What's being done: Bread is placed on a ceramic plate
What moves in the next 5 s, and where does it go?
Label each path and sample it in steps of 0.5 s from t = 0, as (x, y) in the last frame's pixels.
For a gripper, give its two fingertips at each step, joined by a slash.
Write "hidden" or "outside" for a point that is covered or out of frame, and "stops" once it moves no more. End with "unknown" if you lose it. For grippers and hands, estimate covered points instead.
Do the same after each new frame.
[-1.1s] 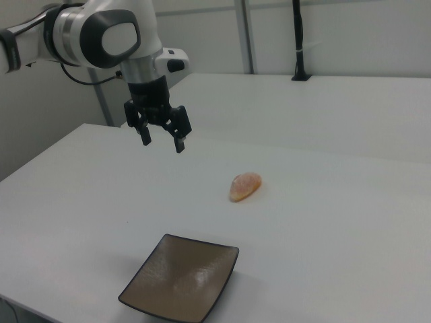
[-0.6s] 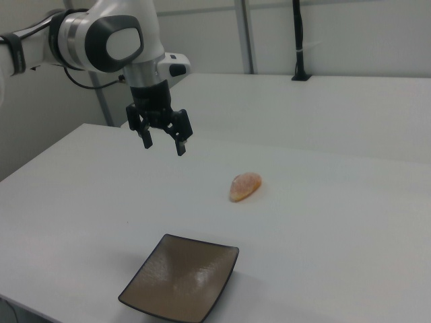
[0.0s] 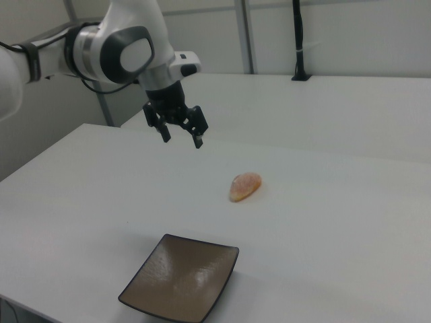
bread roll: (245, 186) (245, 186) (245, 186) (245, 186) (245, 186) (245, 186) (244, 173) (243, 158) (229, 161) (202, 180) (177, 219)
gripper: (199, 146)/(170, 141) (223, 149)/(197, 144) (235, 169)/(213, 165) (240, 175)/(218, 171) (245, 180)/(222, 177) (247, 183)/(225, 180) (243, 181)/(236, 180) (245, 156)/(238, 155) (229, 157)/(222, 156) (203, 177)/(196, 176) (169, 213)/(161, 211)

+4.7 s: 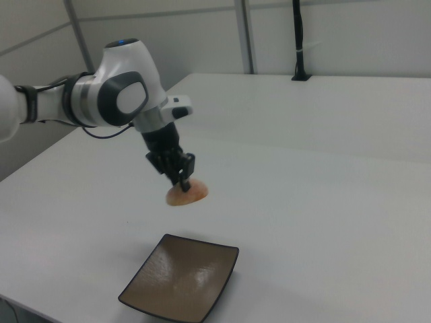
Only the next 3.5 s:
bread roll: (187, 192) (167, 242) (171, 261) (174, 278) (177, 282) stops
gripper: (187, 189)/(179, 187) (169, 235)/(161, 232) (174, 254)/(160, 247) (179, 253)/(155, 239) (191, 209)/(165, 198) (190, 156)/(163, 147) (182, 147)/(153, 142) (173, 147)/(144, 142)

